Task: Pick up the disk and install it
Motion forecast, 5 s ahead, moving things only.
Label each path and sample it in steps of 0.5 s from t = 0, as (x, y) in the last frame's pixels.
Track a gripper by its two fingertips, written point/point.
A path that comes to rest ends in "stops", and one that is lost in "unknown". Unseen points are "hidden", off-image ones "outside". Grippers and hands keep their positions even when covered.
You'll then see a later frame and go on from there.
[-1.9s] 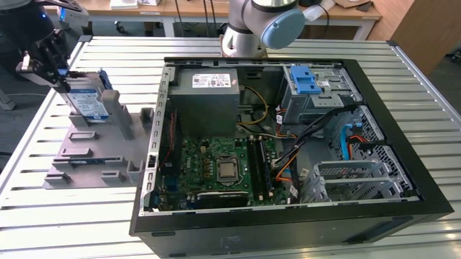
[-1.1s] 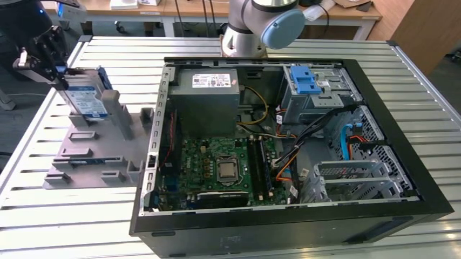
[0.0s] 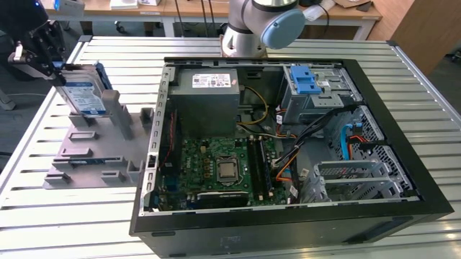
hard disk in blue caddy: (87, 92) (87, 91) (86, 90) (86, 89) (85, 89) (84, 87) (84, 86) (83, 85) stops
black robot gripper: (59, 86)/(63, 79) (58, 85)/(63, 78) (58, 84)/(62, 77) (57, 83)/(61, 76) (56, 82)/(61, 76) (55, 81)/(60, 74) (55, 80)/(59, 73) (54, 79)/(58, 72) (53, 78)/(58, 71) stops

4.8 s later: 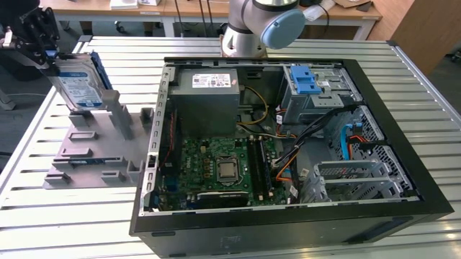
black robot gripper: (52, 76)/(56, 69) (51, 75)/(56, 68) (51, 74)/(55, 67) (50, 73)/(54, 67) (49, 72)/(53, 66) (49, 72)/(53, 65) (49, 71)/(53, 65) (48, 70)/(52, 64) stops

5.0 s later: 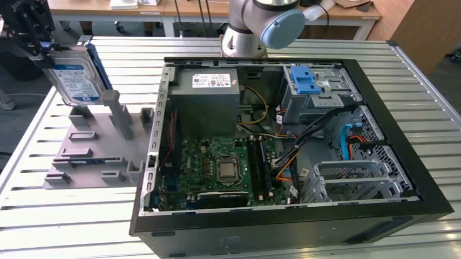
hard disk in blue caddy: (79, 76) (78, 75) (77, 74) (77, 73) (76, 72) (75, 71) (75, 69) (73, 67) stops
black robot gripper: (46, 68)/(50, 62) (45, 67)/(50, 61) (44, 66)/(49, 59) (44, 65)/(48, 58) (43, 63)/(47, 57) (42, 61)/(46, 55) (40, 60)/(45, 53) (39, 58)/(43, 51) stops

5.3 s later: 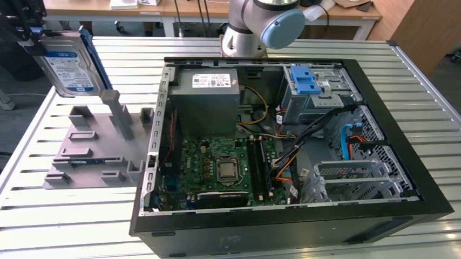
hard disk in blue caddy: (73, 65) (72, 62) (71, 60) (70, 58) (68, 55) (67, 53) (66, 50) (64, 48) (63, 46) (62, 44) (61, 42)
black robot gripper: (37, 55)/(41, 49) (35, 53)/(40, 46) (33, 50)/(38, 43) (31, 47)/(36, 41) (29, 44)/(34, 38) (27, 41)/(32, 35) (25, 38)/(30, 32) (23, 36)/(28, 29) (22, 33)/(27, 27) (20, 32)/(25, 25) (19, 29)/(24, 23)

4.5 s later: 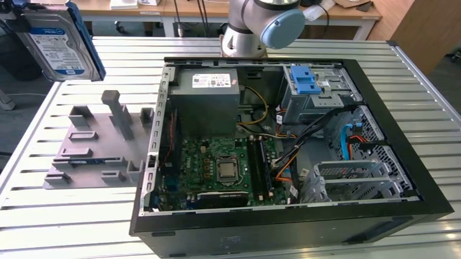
hard disk in blue caddy: (62, 44) (61, 42) (60, 40) (59, 38) (58, 36) (56, 33) (55, 31) (53, 28) (52, 25) (51, 22) (49, 19)
black robot gripper: (20, 32)/(25, 25) (19, 29)/(24, 23) (17, 27)/(22, 20) (16, 24)/(21, 18) (14, 22)/(19, 16) (12, 19)/(17, 13) (10, 16)/(15, 9) (8, 13)/(13, 6) (7, 11)/(12, 4) outside outside

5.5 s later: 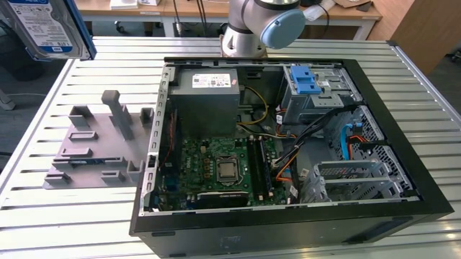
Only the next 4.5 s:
hard disk in blue caddy: (49, 19) (51, 19) (52, 20) (53, 20) (56, 19) (59, 19) (63, 19) (68, 20) (73, 21) (76, 22)

